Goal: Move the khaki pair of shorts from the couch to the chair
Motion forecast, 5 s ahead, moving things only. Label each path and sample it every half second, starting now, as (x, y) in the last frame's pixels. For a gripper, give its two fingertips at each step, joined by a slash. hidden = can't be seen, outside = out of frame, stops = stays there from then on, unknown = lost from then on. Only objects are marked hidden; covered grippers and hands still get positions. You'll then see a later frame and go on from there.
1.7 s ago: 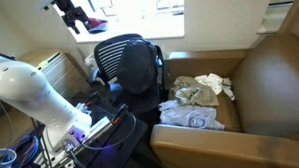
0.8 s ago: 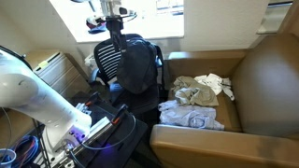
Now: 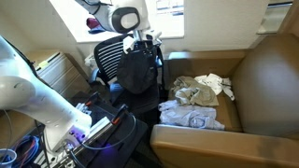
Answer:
gripper: (152, 71)/(149, 63) (162, 77)/(160, 70) (170, 90)/(167, 83) (186, 93)/(185, 86) (186, 93)/(185, 86) (187, 100)/(183, 93) (185, 98)/(183, 94) (188, 82)/(188, 81) (194, 57)/(194, 55) (192, 91)/(190, 86) (189, 100)/(187, 94)

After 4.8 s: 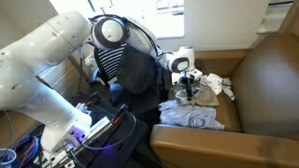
khaki shorts: (195, 92) (195, 92) (195, 91) (197, 81) (207, 58) (201, 27) (198, 12) (187, 13) (143, 10) (144, 23) (152, 49)
gripper: (189, 100)/(187, 93) (188, 99)/(188, 96) (188, 95)/(188, 95) (200, 68)/(200, 68) (208, 32)/(208, 32) outside outside outside outside outside (134, 29)/(134, 28)

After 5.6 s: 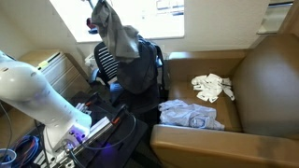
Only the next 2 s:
khaki shorts: (116, 34) (113, 41) (125, 64) (124, 77) (121, 91)
gripper: (102, 2)/(102, 2) (108, 10)/(108, 10) (122, 42)/(121, 42) (127, 41)/(125, 39) (144, 32)/(137, 27)

